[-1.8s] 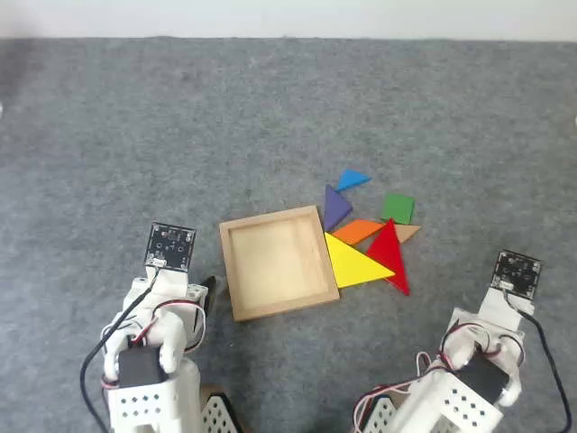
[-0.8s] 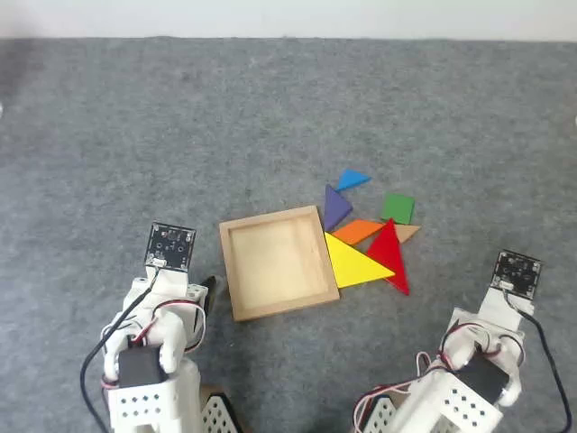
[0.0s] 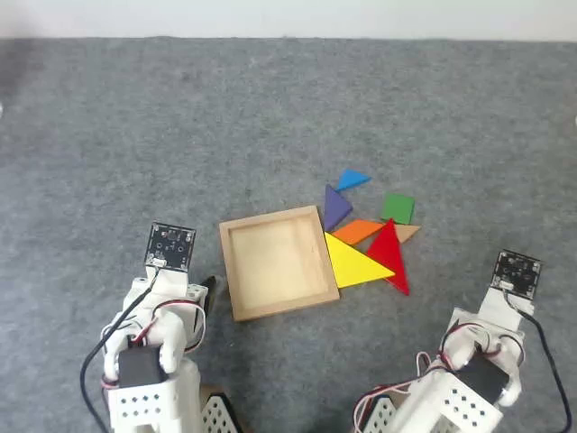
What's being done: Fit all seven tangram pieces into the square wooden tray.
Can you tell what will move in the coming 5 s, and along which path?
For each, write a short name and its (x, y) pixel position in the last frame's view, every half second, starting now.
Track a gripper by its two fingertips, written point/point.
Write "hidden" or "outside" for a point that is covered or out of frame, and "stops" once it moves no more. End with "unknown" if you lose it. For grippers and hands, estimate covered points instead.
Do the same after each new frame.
large yellow triangle: (352, 264) (352, 264) (352, 264) (352, 264) (352, 264) (352, 264) (352, 264) (352, 264) (352, 264) (350, 270) (347, 288)
right gripper: (465, 318)/(471, 319) (465, 318)/(471, 319) (465, 318)/(471, 319) (465, 318)/(471, 319) (451, 304)/(456, 304) (436, 290)/(442, 289) (422, 276)/(427, 274) (368, 233)/(373, 229) (348, 246)/(352, 242) (347, 254)/(352, 249) (341, 263)/(346, 258)

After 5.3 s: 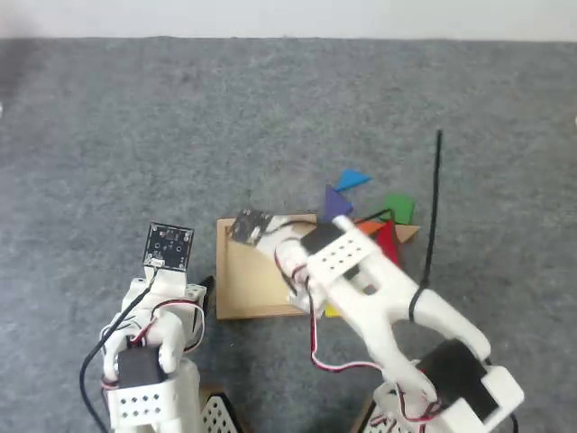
large red triangle: (386, 257) (386, 257) (386, 257) (387, 256) (387, 256) (382, 261) (382, 264) (372, 257) (343, 247) (313, 247) (294, 251)
left gripper: (207, 279)/(213, 279) (207, 279)/(213, 279) (207, 279)/(213, 279) (207, 279)/(213, 279) (207, 279)/(213, 279) (207, 279)/(213, 279) (207, 279)/(213, 279) (207, 279)/(213, 279) (207, 279)/(213, 279) (183, 285)/(188, 284) (80, 312)/(86, 309)
right gripper: (321, 279)/(325, 273) (364, 244)/(377, 238) (371, 241)/(393, 235) (368, 246)/(394, 239) (367, 250)/(394, 243) (370, 249)/(391, 243) (373, 249)/(389, 244) (361, 244)/(377, 237) (330, 244)/(341, 232) (300, 253)/(305, 236) (281, 259)/(284, 241)

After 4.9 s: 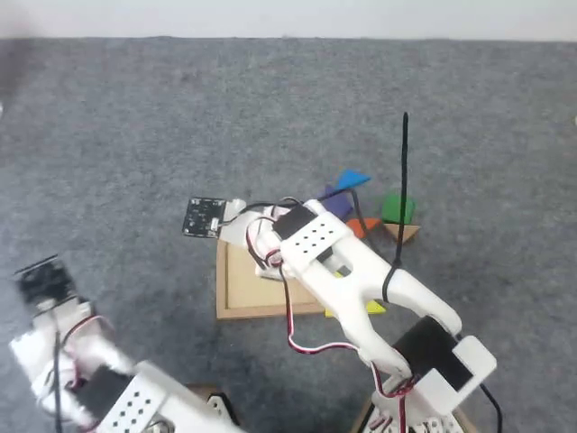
square wooden tray: (270, 266) (270, 266) (270, 266) (270, 266) (270, 266) (271, 265) (272, 264) (272, 258) (272, 231) stops
large red triangle: (297, 250) (285, 254) (280, 258) (280, 259) (279, 257) (276, 253) (276, 253) (283, 258) (284, 234) stops
left gripper: (85, 308)/(90, 305) (63, 329)/(68, 327) (63, 329)/(68, 327) (63, 329)/(69, 326) (65, 328)/(71, 326) (67, 328)/(72, 326) (68, 328)/(74, 326) (68, 328)/(74, 326) (72, 327)/(77, 324) (89, 318)/(94, 317) (106, 310)/(111, 309)
right gripper: (283, 257)/(287, 240) (274, 265)/(275, 243) (261, 248)/(264, 229) (281, 229)/(289, 221) (290, 241)/(296, 235) (284, 231)/(290, 225) (277, 224)/(283, 219) (273, 226)/(278, 220) (281, 196)/(286, 191) (292, 208)/(298, 203) (303, 219)/(309, 215)

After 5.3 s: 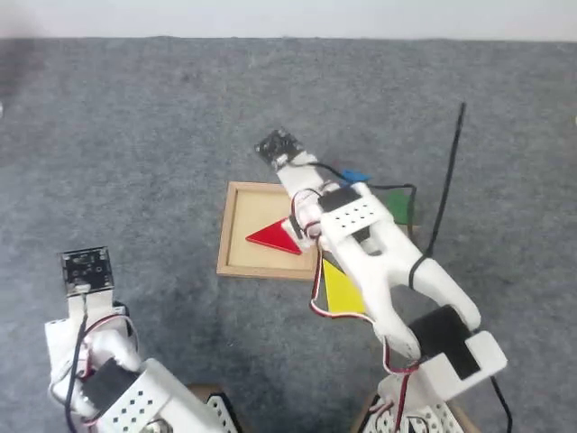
large red triangle: (284, 234) (283, 233) (277, 224) (274, 216) (274, 216) (276, 209) (277, 204) stops
right gripper: (310, 226)/(316, 222) (300, 239)/(305, 233) (286, 224)/(291, 219) (283, 204)/(288, 200) (275, 215)/(280, 211) (270, 215)/(275, 211) (278, 195)/(284, 191) (301, 224)/(309, 217) (330, 288)/(341, 275) (335, 305)/(349, 286) (333, 309)/(350, 284)

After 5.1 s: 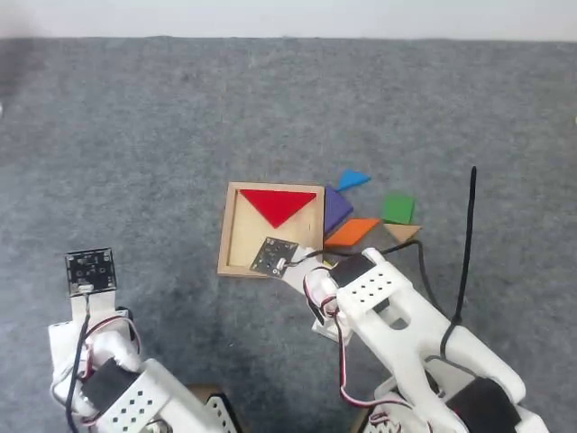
square wooden tray: (272, 231) (271, 230) (269, 230) (268, 229) (265, 228) (264, 227) (262, 226) (260, 225) stops
large yellow triangle: (347, 295) (341, 293) (335, 291) (329, 289) (327, 276) (325, 272) (337, 255) (352, 233) (367, 212) (369, 209) (367, 205)
right gripper: (333, 310)/(351, 284) (331, 307)/(349, 282) (330, 304)/(347, 281) (328, 300)/(344, 279) (331, 281)/(345, 263) (320, 277)/(334, 261) (332, 263)/(349, 250) (350, 245)/(369, 236) (368, 227)/(390, 221) (364, 201)/(389, 199) (356, 186)/(382, 185)

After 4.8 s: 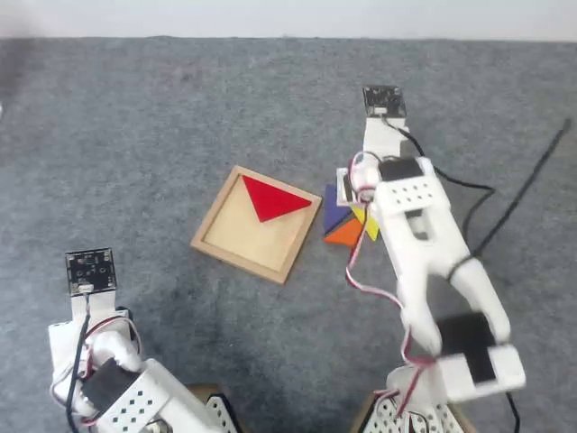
large yellow triangle: (371, 207) (361, 203) (362, 195) (367, 193) (372, 191) (373, 190) (377, 193) (380, 200) (376, 212) (372, 222) (372, 224)
orange parallelogram: (352, 233) (352, 233) (352, 233) (352, 233) (352, 233) (352, 233) (352, 233) (351, 233) (349, 238) (346, 245) (346, 245)
right gripper: (362, 186)/(388, 186) (348, 187)/(373, 185) (350, 183)/(375, 183) (355, 180)/(380, 183) (359, 178)/(384, 184) (360, 175)/(385, 185) (360, 177)/(388, 188) (356, 187)/(390, 196) (352, 197)/(388, 202) (341, 207)/(375, 204) (330, 219)/(362, 209)

